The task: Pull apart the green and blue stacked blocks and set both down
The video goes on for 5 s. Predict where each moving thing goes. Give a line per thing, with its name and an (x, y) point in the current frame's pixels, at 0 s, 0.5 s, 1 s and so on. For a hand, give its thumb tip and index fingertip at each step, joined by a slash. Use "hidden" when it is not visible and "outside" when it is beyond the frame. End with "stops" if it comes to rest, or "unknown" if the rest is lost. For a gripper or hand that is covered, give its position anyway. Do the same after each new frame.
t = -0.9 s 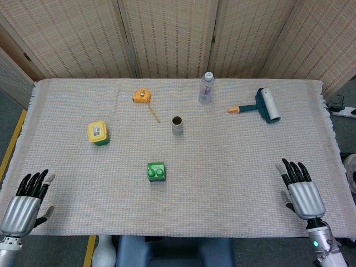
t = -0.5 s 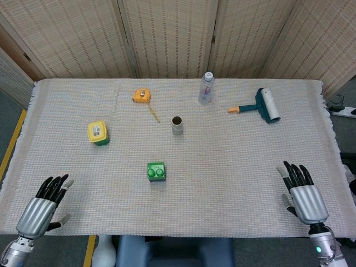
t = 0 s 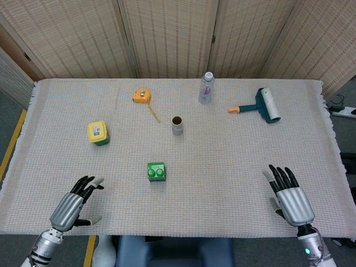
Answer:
green toy block: (156, 171) (156, 171) (156, 171) (156, 171) (156, 171) (156, 171) (155, 170) (154, 169) (153, 167) (153, 163) (154, 162)
blue toy block: (157, 174) (157, 174) (157, 174) (157, 174) (157, 174) (157, 173) (156, 173) (157, 172) (159, 169) (159, 166) (160, 164)
left robot hand: (101, 217)/(103, 179) (139, 193)/(140, 157) (149, 182)/(148, 148) (151, 181)/(149, 147) (155, 180)/(153, 147) (157, 180)/(154, 146) (156, 180)/(153, 152) (154, 179)/(152, 160) (154, 176)/(152, 157) (153, 173)/(151, 153) (154, 172)/(153, 152)
right robot hand: (271, 198)/(264, 171) (272, 195)/(266, 168) (273, 194)/(267, 167) (272, 194)/(266, 166) (272, 195)/(266, 167) (272, 196)/(265, 168) (271, 196)/(264, 169) (261, 196)/(254, 170) (233, 193)/(226, 167) (198, 185)/(192, 159) (178, 179)/(172, 152)

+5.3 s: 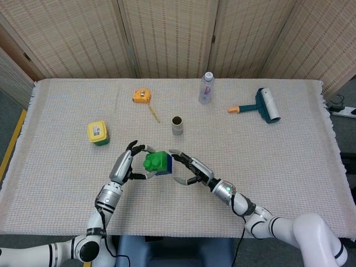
green toy block: (156, 161) (157, 162) (158, 163) (159, 162) (157, 159) (145, 165) (147, 176) (150, 174) (149, 170) stops
blue toy block: (162, 164) (163, 164) (164, 166) (166, 167) (168, 167) (179, 170) (193, 172) stops
left robot hand: (156, 172)/(155, 151) (157, 171)/(156, 152) (158, 173)/(157, 154) (159, 172)/(158, 153) (156, 169)/(155, 149) (145, 174)/(144, 155) (145, 184)/(147, 166) (148, 182)/(150, 158) (147, 180)/(149, 150) (110, 181)/(115, 154) (65, 192)/(67, 163)
right robot hand: (174, 177)/(169, 151) (168, 179)/(164, 151) (169, 176)/(167, 153) (171, 177)/(170, 154) (174, 177)/(171, 156) (186, 179)/(180, 160) (198, 181)/(192, 162) (203, 184)/(196, 161) (209, 182)/(198, 154) (247, 177)/(238, 149) (264, 181)/(257, 154)

